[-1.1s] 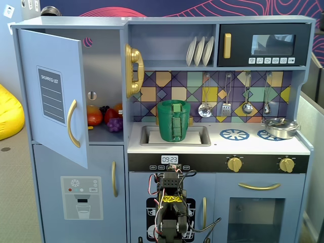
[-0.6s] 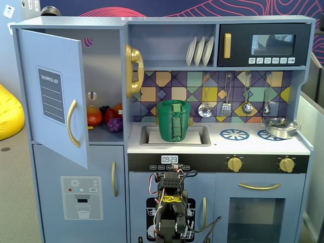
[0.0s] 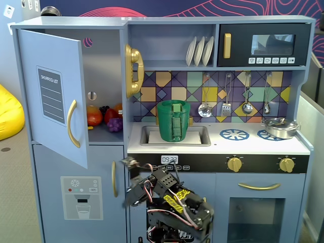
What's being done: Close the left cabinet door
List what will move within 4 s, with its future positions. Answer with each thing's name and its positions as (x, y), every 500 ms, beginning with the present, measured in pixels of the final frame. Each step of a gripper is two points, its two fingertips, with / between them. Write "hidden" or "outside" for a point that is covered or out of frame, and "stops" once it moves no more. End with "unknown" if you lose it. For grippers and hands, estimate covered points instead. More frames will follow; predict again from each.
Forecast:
blue cabinet door with shopping list: (54, 96) (54, 96) (55, 96) (58, 95) (70, 91) (74, 87) stops
black robot gripper: (123, 207)/(125, 203) (81, 189)/(83, 182) (65, 177)/(67, 170) (56, 167)/(58, 160) (77, 145)/(82, 138) (89, 139)/(94, 133) (131, 160)/(133, 154) (156, 189)/(157, 184) (172, 206)/(172, 202)

